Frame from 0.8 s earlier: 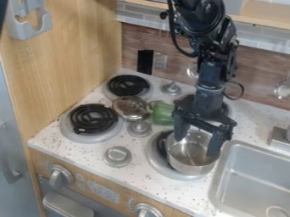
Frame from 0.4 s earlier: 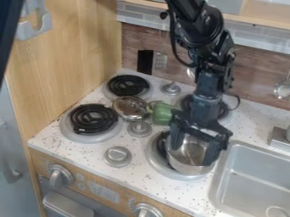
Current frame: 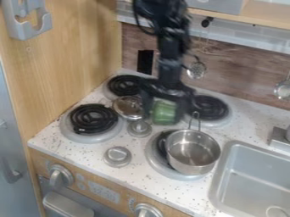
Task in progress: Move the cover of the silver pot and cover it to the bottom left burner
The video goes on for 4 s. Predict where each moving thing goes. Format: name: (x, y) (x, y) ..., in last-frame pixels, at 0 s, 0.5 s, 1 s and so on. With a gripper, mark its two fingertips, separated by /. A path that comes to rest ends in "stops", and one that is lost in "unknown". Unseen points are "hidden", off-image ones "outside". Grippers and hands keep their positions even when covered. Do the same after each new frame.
silver pot lid: (131, 108) (131, 108) (131, 108) (132, 109) (132, 109) (133, 109) (136, 102) (118, 109) (101, 115)
black robot gripper: (146, 117)/(177, 122) (127, 103)/(156, 108) (117, 96)/(145, 100) (121, 100)/(146, 103) (125, 104)/(147, 106) (127, 107)/(138, 109) (130, 101)/(141, 101) (113, 106)/(124, 107) (95, 112)/(106, 112)

